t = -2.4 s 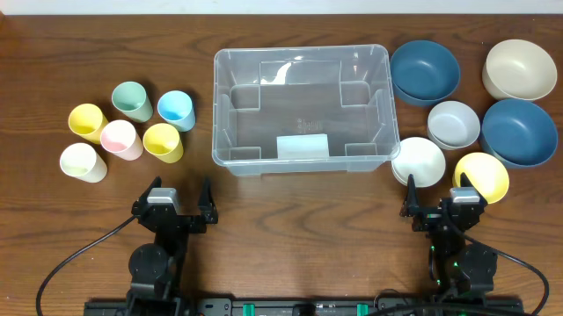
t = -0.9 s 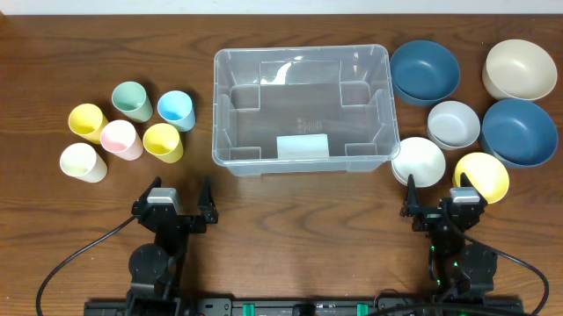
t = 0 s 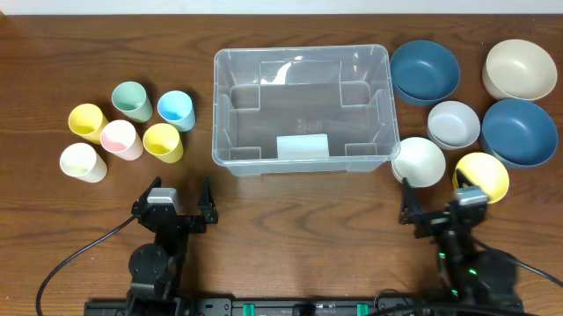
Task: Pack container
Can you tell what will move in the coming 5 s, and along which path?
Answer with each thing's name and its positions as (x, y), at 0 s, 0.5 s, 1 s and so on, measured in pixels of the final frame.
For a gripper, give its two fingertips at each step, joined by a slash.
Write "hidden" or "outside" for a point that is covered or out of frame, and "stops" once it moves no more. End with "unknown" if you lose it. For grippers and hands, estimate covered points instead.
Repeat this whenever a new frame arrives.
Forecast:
large blue bowl: (424, 73) (424, 73) (424, 73) (424, 73) (424, 73) (425, 75) (437, 60) (440, 42) (372, 61) (332, 81) (333, 94)
robot's right gripper: (404, 179)/(453, 170) (436, 94)/(493, 92) (428, 34)/(474, 39) (458, 72)/(490, 90) (449, 73)/(475, 83) (441, 87)/(454, 92) (452, 90)/(452, 90) (498, 26)/(498, 26) (396, 43)/(396, 43) (363, 80)/(363, 80) (366, 89)/(366, 89)

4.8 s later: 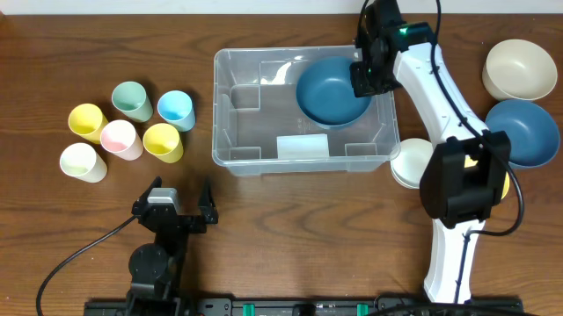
large blue bowl: (333, 92) (333, 98) (332, 104) stops
large cream bowl: (519, 71) (519, 71) (519, 71) (519, 71) (519, 71) (520, 70) (520, 69) (512, 77) (508, 52) (476, 17) (333, 43)
large blue bowl: (521, 133) (521, 133) (521, 133) (521, 133) (521, 133) (531, 140) (538, 147) (534, 153) stops
robot's right gripper: (365, 89)/(365, 89) (360, 89)/(371, 88) (358, 86)/(369, 84) (425, 30)/(446, 32) (539, 61)/outside (528, 96)/(551, 114) (530, 88)/(553, 104) (526, 98)/(537, 107) (529, 101)/(529, 101) outside (361, 39)/(362, 39)

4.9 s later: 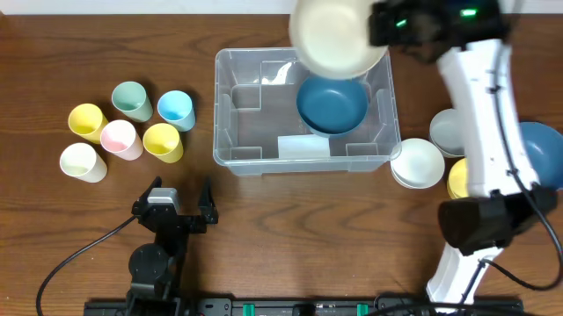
large cream bowl: (339, 32) (329, 73) (331, 88) (332, 93) (334, 97) stops
large blue bowl: (534, 157) (534, 157) (534, 157) (534, 157) (534, 157) (535, 159) (537, 161) (549, 146) (537, 92) (428, 54) (363, 62)
robot's right gripper: (371, 22)/(372, 22) (362, 72)/(362, 72) (346, 85)/(381, 81) (388, 56)/(421, 56) (508, 84)/(539, 105) (503, 125)/(526, 145) (501, 142)/(509, 149) (512, 141)/(512, 141) (547, 56)/(547, 56) (363, 38)/(363, 38) (318, 79)/(318, 79)

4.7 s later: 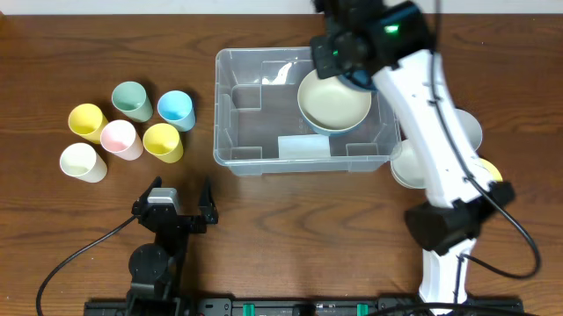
large blue bowl: (369, 53) (359, 68) (348, 83) (340, 95) stops
small grey bowl: (456, 133) (456, 133) (456, 133) (456, 133) (456, 133) (456, 133) (453, 131) (457, 121) (476, 68) (331, 43) (268, 79)
robot's right gripper: (328, 55)/(328, 55) (316, 89)/(316, 89) (305, 96)/(309, 95) (299, 102)/(324, 93) (396, 54)/(434, 54) (469, 98)/(501, 113) (466, 135)/(487, 147) (475, 138)/(475, 138) (511, 76)/(511, 76) (357, 26)/(357, 26) (285, 74)/(285, 74)

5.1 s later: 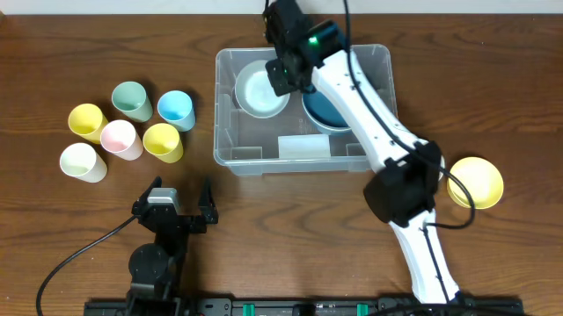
small grey bowl: (262, 89) (264, 97) (264, 100) (264, 100) (264, 100) (264, 100) (264, 100) (264, 100) (264, 100) hidden hidden
small white bowl: (418, 163) (418, 163) (418, 163) (418, 163) (418, 163) (418, 163) (415, 142) (458, 70) (318, 65) (260, 85) (263, 97)
robot's right gripper: (286, 81)/(286, 81) (275, 96)/(292, 90) (292, 55)/(320, 47) (472, 59)/(504, 70) (458, 128)/(483, 140) (430, 151)/(447, 155) (437, 149)/(437, 149) (485, 75)/(485, 75) (335, 23)/(335, 23) (281, 78)/(281, 78) (276, 89)/(280, 87)

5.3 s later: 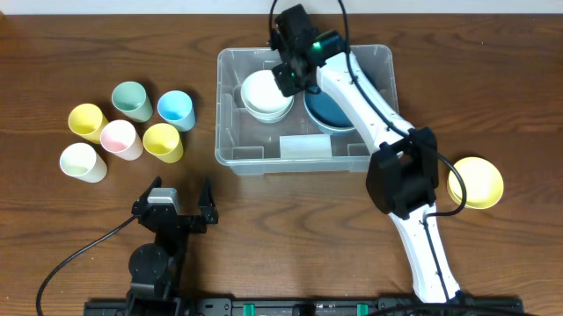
small yellow bowl: (475, 183) (475, 183) (475, 183) (475, 183) (475, 183) (475, 183) (484, 164) hidden (266, 42) (267, 64) (267, 81)
robot's right gripper: (287, 83)/(290, 82) (286, 83)/(298, 77) (382, 15)/(421, 10) (501, 79)/(537, 99) (474, 150)/(500, 169) (442, 156)/(462, 168) (461, 154)/(461, 154) (487, 24)/(487, 24) (263, 32)/(263, 32) (241, 86)/(241, 86) (245, 101)/(245, 101)

